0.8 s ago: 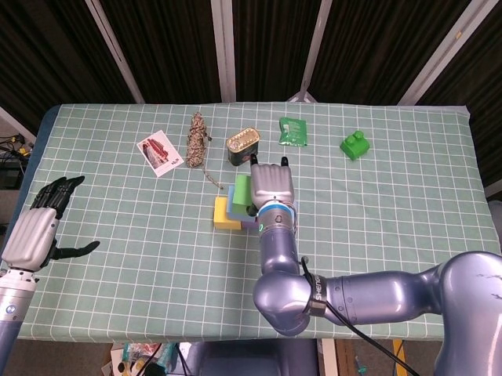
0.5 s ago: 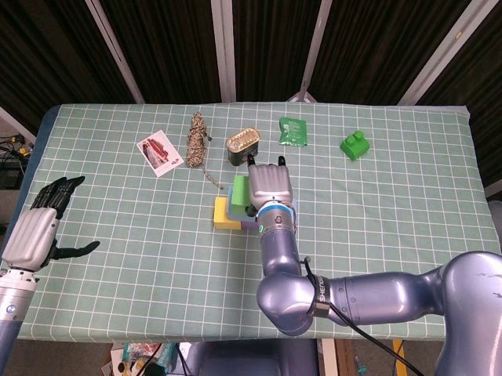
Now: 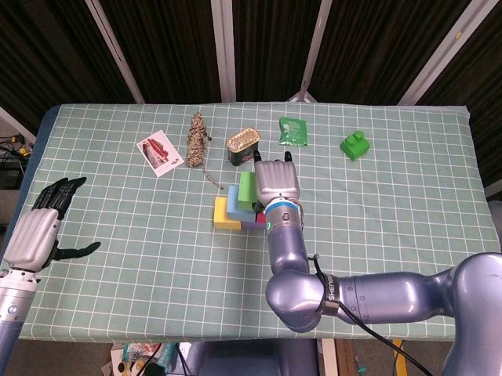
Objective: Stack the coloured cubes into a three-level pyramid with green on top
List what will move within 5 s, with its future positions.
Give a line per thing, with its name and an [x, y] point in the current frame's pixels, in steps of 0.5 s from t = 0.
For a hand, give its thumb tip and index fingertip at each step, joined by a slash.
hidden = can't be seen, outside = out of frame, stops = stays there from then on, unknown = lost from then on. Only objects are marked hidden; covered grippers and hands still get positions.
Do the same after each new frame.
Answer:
robot's right hand: [262, 187] [267, 189] [268, 189] [265, 192] [266, 190] [265, 188] [266, 190] [265, 190] [265, 190] [265, 191] [262, 176]

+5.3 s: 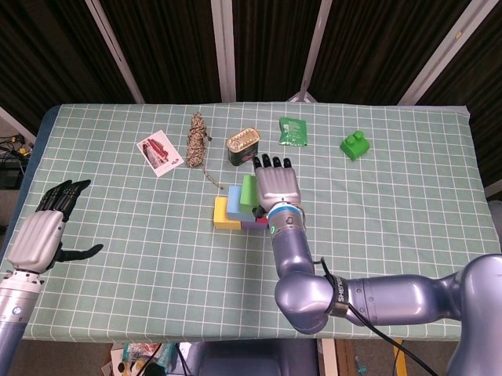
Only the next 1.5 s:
left robot hand: [103, 245]/[90, 181] [100, 244]/[88, 180] [94, 245]/[79, 183] [89, 246]/[71, 186]
right robot hand: [256, 210]/[256, 157] [258, 216]/[256, 161] [321, 226]/[328, 168] [372, 233]/[387, 175]

